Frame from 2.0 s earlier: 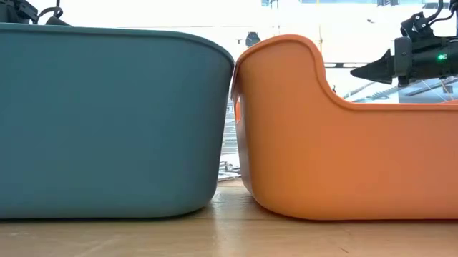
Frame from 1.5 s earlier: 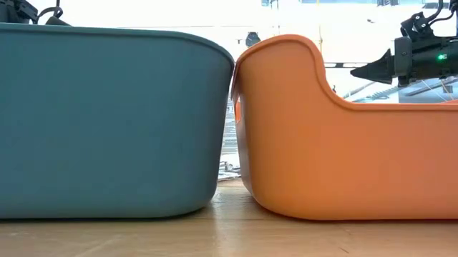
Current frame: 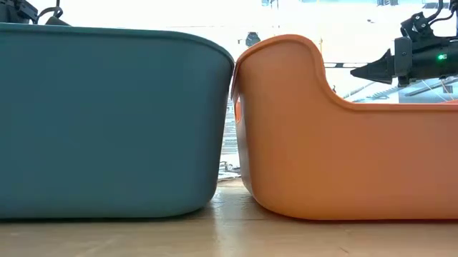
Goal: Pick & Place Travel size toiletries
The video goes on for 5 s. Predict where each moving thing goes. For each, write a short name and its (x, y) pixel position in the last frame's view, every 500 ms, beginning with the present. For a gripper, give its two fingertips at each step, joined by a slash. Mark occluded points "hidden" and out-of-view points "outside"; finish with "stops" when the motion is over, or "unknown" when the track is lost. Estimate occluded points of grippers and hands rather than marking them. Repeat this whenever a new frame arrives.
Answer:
right gripper: (351, 72)/(351, 74) (351, 72)/(351, 74) (351, 72)/(351, 74) (351, 70)/(351, 72) (351, 64)/(352, 67) (328, 51)/(326, 55) (295, 68)/(289, 74) (299, 121)/(289, 123) (298, 136)/(284, 139) (299, 143)/(284, 144) (303, 153)/(293, 153)

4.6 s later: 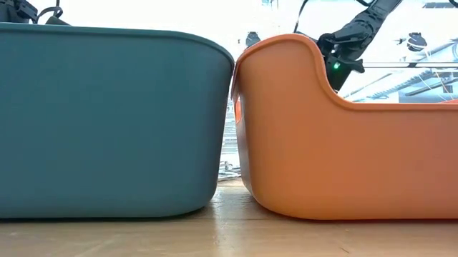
right gripper: (299, 145)/(284, 146) (303, 153)/(294, 153) (301, 153)/(296, 153) (298, 145)/(294, 145) (293, 117)/(289, 118) (300, 112)/(296, 113) (325, 131)/(320, 132) (339, 147)/(333, 147) (340, 146)/(328, 146) (332, 138)/(314, 139) (306, 120)/(294, 123)

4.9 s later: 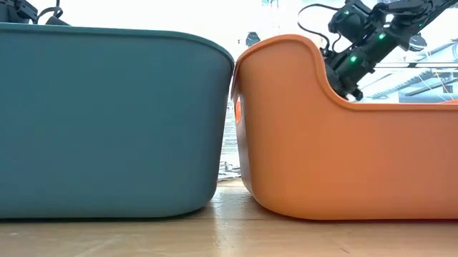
right gripper: (310, 124)/(296, 127) (296, 106)/(286, 112) (297, 103)/(288, 111) (307, 104)/(298, 114) (292, 93)/(284, 103) (298, 116)/(287, 122) (313, 153)/(297, 153) (312, 156)/(296, 156) (308, 156)/(299, 156) stops

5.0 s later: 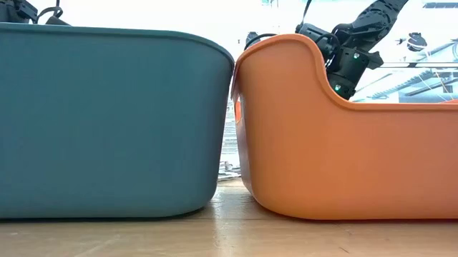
right gripper: (306, 156)/(301, 156) (307, 148)/(302, 148) (306, 128)/(301, 129) (305, 125)/(300, 127) (301, 117)/(296, 119) (295, 103)/(291, 105) (301, 108)/(297, 110) (330, 145)/(326, 145) (340, 158)/(334, 158) (330, 147)/(322, 148) (316, 132)/(306, 135)

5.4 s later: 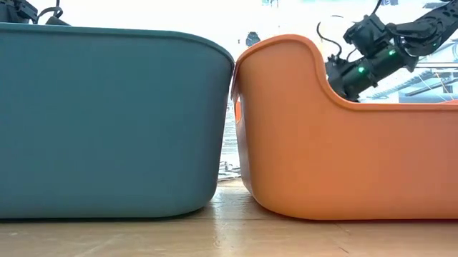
right gripper: (304, 120)/(293, 124) (299, 111)/(290, 118) (296, 111)/(289, 120) (287, 92)/(280, 101) (308, 130)/(297, 135) (333, 166)/(315, 167) (329, 169)/(314, 170) (325, 171)/(316, 171) (324, 171)/(318, 171) (323, 166)/(317, 166) (316, 143)/(309, 144)

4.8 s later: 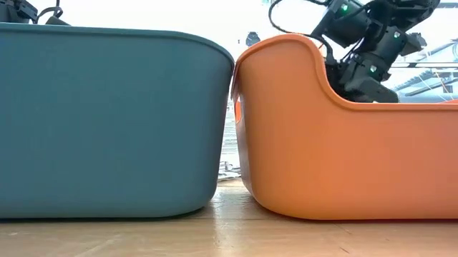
right gripper: (321, 158)/(315, 158) (307, 121)/(301, 123) (299, 116)/(294, 119) (298, 124)/(293, 126) (296, 126)/(291, 128) (289, 119)/(284, 121) (294, 114)/(289, 116) (310, 124)/(306, 126) (326, 142)/(322, 143) (335, 153)/(326, 153) (339, 153)/(321, 153)

